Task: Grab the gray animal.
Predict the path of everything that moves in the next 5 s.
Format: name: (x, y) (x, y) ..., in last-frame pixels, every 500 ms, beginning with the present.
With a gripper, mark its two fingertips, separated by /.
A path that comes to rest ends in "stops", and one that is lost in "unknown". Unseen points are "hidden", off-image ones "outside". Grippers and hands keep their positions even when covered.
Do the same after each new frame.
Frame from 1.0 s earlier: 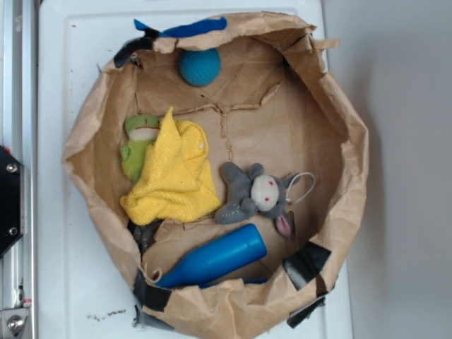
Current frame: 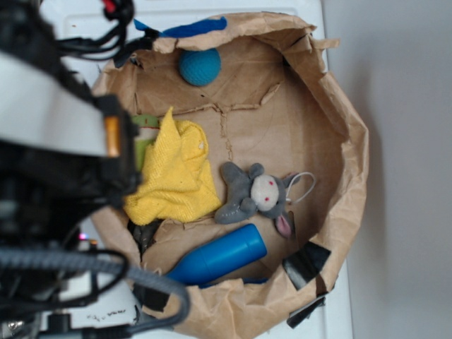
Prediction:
gray plush animal: (254, 196) (254, 196) (254, 196) (254, 196) (254, 196) (254, 196) (254, 196) (254, 196) (254, 196) (248, 194) (236, 190)
blue plastic bottle: (214, 258) (214, 258) (214, 258) (214, 258) (214, 258) (214, 258) (213, 259) (205, 260) stops
robot's right gripper: (92, 144)/(93, 262) (184, 147)/(184, 244) (195, 156)/(189, 251) (232, 161)/(228, 244) (267, 158)/(265, 231) (285, 160)/(284, 230) (274, 172)/(275, 238) (271, 169)/(272, 232) (269, 168)/(271, 226) (268, 178)/(270, 224) (263, 177)/(265, 226)

